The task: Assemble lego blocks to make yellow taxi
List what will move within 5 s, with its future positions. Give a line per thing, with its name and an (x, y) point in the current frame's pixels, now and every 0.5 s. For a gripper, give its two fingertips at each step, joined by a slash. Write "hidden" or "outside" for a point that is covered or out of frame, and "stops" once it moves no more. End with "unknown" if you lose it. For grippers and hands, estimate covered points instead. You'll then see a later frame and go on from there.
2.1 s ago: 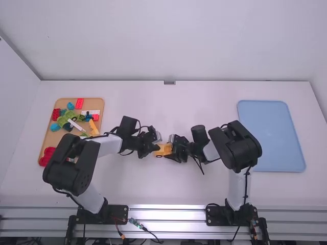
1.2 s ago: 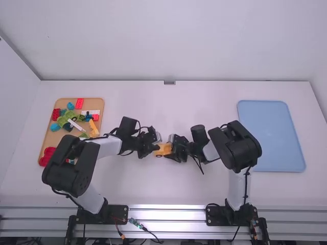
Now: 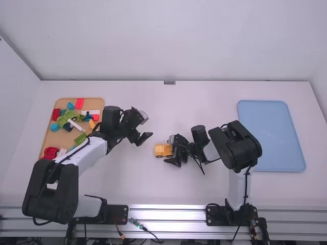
robot's left gripper: (140, 118)/(152, 133) (136, 116)/(149, 131) (129, 115)/(145, 125) (100, 115)/(119, 114) (96, 126)/(110, 125) (91, 129)/(103, 128) (92, 129)/(102, 132) (92, 128)/(102, 134) (83, 134)/(91, 136) (87, 130)/(98, 134) (91, 127)/(101, 131)
robot's right gripper: (165, 160)/(168, 142) (172, 161)/(177, 144) (182, 157)/(190, 141) (182, 140)/(194, 124) (182, 134)/(196, 118) (183, 132)/(197, 116) (182, 125)/(196, 108) (183, 123)/(196, 106) stops

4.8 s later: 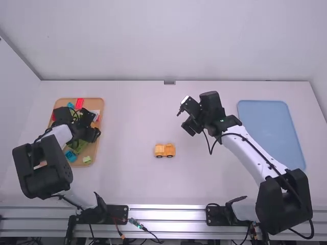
robot's left gripper: (90, 128)/(100, 132) (91, 128)/(103, 133) (84, 130)/(96, 132) (77, 132)/(91, 131) (82, 134)/(96, 134) (79, 130)/(97, 136) (79, 124)/(95, 134) (82, 123)/(95, 136) (78, 122)/(90, 135) (82, 126)/(94, 138) (81, 125)/(91, 135)

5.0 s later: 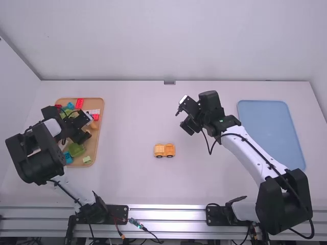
small yellow lego block: (87, 133) (87, 133) (86, 132) hidden hidden (83, 120) (102, 119) (134, 116) (156, 114) (164, 114) (167, 115)
robot's left gripper: (81, 125)/(91, 135) (80, 126)/(90, 136) (82, 127)/(89, 135) (83, 127)/(87, 130) (83, 125)/(86, 128) (79, 121)/(84, 123) (97, 105)/(100, 108) (137, 108)/(138, 113) (159, 111)/(158, 117) (167, 110)/(165, 116) (167, 110)/(166, 115)
robot's right gripper: (182, 122)/(195, 105) (182, 123)/(195, 105) (182, 123)/(195, 105) (182, 123)/(195, 105) (182, 123)/(195, 105) (180, 122)/(193, 104) (170, 118)/(181, 99) (170, 122)/(178, 103) (164, 128)/(169, 109) (164, 127)/(167, 111) (164, 125)/(167, 111)

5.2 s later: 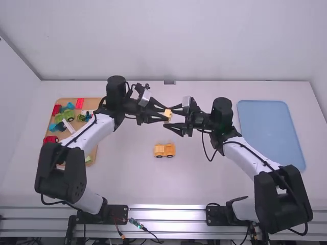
small yellow lego block: (168, 115) (170, 115) (170, 114) (170, 114) (169, 114) (170, 114) (175, 113) (184, 121) hidden hidden hidden
robot's left gripper: (170, 111)/(168, 117) (171, 110)/(170, 115) (171, 112)/(170, 117) (171, 110)/(170, 116) (171, 110)/(170, 116) (169, 96)/(165, 119) (144, 89)/(147, 105) (139, 110)/(148, 126) (140, 106)/(146, 125) stops
robot's right gripper: (164, 125)/(167, 110) (165, 124)/(167, 111) (166, 123)/(168, 111) (167, 122)/(169, 111) (167, 120)/(168, 114) (167, 120)/(169, 114) (173, 119)/(176, 114) (183, 126)/(186, 121) (195, 139)/(198, 134) (188, 147)/(189, 142) (192, 155)/(193, 149)

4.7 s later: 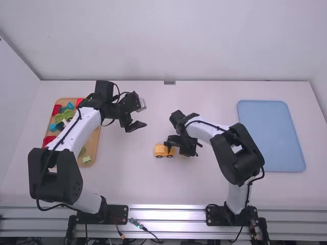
robot's left gripper: (140, 105)/(145, 124) (140, 107)/(146, 126) (144, 117)/(145, 137) (155, 130)/(155, 152) (155, 135)/(157, 155) (156, 137)/(157, 157) stops
robot's right gripper: (188, 155)/(189, 149) (192, 155)/(194, 147) (187, 154)/(191, 135) (182, 156)/(189, 137) (185, 161)/(192, 144) (188, 164)/(194, 149) (189, 161)/(193, 149) (188, 161)/(192, 150) (188, 162)/(192, 151) (187, 161)/(190, 151) (187, 158)/(190, 151)

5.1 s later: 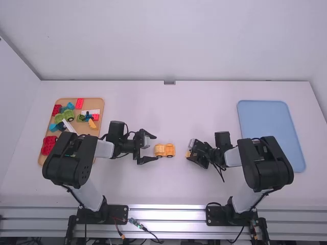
small yellow lego block: (190, 155) (190, 155) (189, 151) (185, 147) (179, 146) (175, 147) (172, 148) stops
robot's left gripper: (156, 138)/(158, 158) (157, 138)/(158, 158) (161, 140)/(162, 159) (166, 142)/(166, 154) (166, 143)/(167, 154) (166, 144)/(166, 155) stops
robot's right gripper: (187, 157)/(189, 151) (187, 158)/(189, 153) (187, 151)/(189, 145) (182, 151)/(183, 146) (177, 150)/(178, 144) (172, 151)/(172, 146) (170, 153)/(170, 148) (168, 153)/(168, 147) (168, 154)/(168, 146) (168, 156)/(167, 144) (168, 147)/(168, 147)

